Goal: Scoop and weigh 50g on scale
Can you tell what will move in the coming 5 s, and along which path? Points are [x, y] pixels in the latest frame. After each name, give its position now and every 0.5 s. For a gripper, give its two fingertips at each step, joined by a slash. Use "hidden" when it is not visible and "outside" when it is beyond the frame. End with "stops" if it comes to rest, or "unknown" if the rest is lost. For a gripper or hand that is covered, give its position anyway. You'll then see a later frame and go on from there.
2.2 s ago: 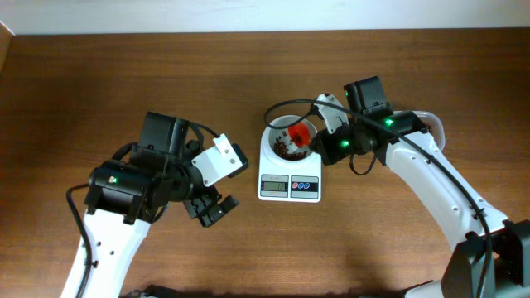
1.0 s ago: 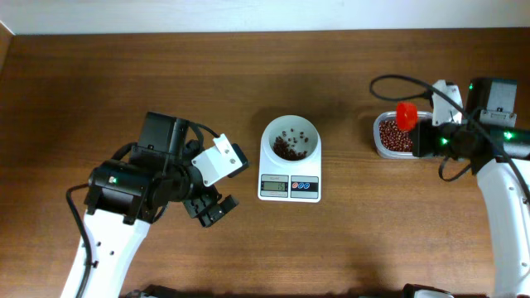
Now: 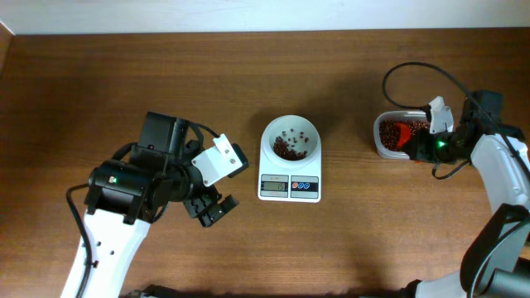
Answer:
red measuring scoop: [407, 142] [405, 141] [418, 137] [417, 140] [409, 134] [352, 137] [316, 142] [312, 138] [309, 140] [306, 138] [310, 136]
robot's right gripper: [404, 147]/[404, 147] [401, 147]/[402, 148] [419, 144]/[419, 144] [418, 146]/[418, 146] [412, 141]/[412, 141] [356, 144]/[356, 144] [321, 148]/[321, 148] [318, 145]/[318, 145] [314, 146]/[314, 146] [312, 147]/[312, 147] [321, 139]/[321, 139]

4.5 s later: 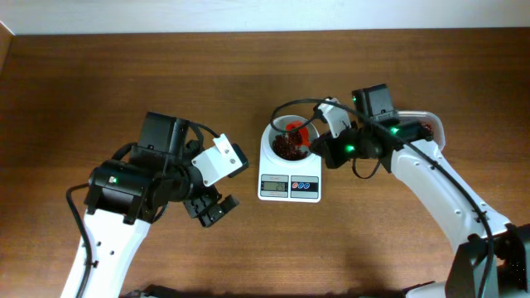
red measuring scoop: [306, 138] [310, 136] [313, 133] [361, 128] [411, 149] [407, 134] hidden hidden hidden hidden [416, 142]
robot's right gripper: [312, 147]/[312, 147] [321, 139]/[321, 139] [318, 142]/[319, 142] [382, 147]/[382, 147] [415, 168]/[416, 168] [426, 151]/[426, 151] [420, 146]/[421, 146] [409, 141]/[409, 141] [402, 142]/[402, 142] [402, 148]/[403, 148] [424, 145]/[425, 145]

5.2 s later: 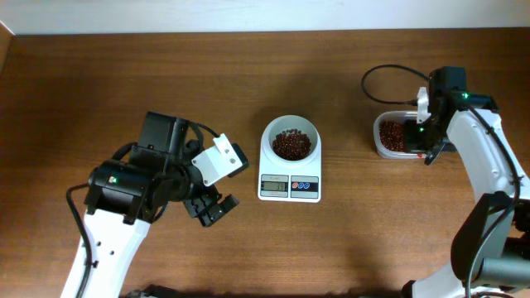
red measuring scoop: [416, 142] [409, 140] [416, 136] [428, 137] [427, 133] [364, 127] [324, 131] [311, 136] [311, 136] [310, 136] [307, 134]
robot's right gripper: [414, 147]/[414, 147] [407, 147]/[407, 147] [409, 141]/[409, 141] [434, 144]/[434, 144] [430, 138]/[430, 138] [369, 130]/[369, 131] [323, 136]/[323, 136] [318, 144]/[318, 143] [313, 143]/[313, 143] [316, 141]/[316, 141] [313, 146]/[313, 146]

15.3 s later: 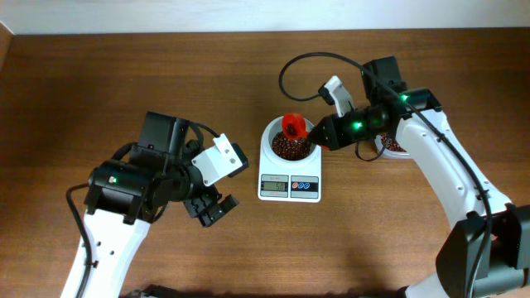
red measuring scoop: [305, 132] [369, 112] [406, 129] [411, 160] [386, 188] [365, 204] [375, 209] [380, 230] stops
robot's right gripper: [310, 137]/[310, 137] [373, 118]/[373, 118] [430, 135]/[430, 135] [423, 145]/[423, 145] [367, 197]/[367, 198] [360, 209]/[366, 214] [368, 212]/[379, 222] [369, 214]/[386, 229] [365, 130]/[393, 151] [361, 142]/[397, 143] [396, 146]/[444, 145]

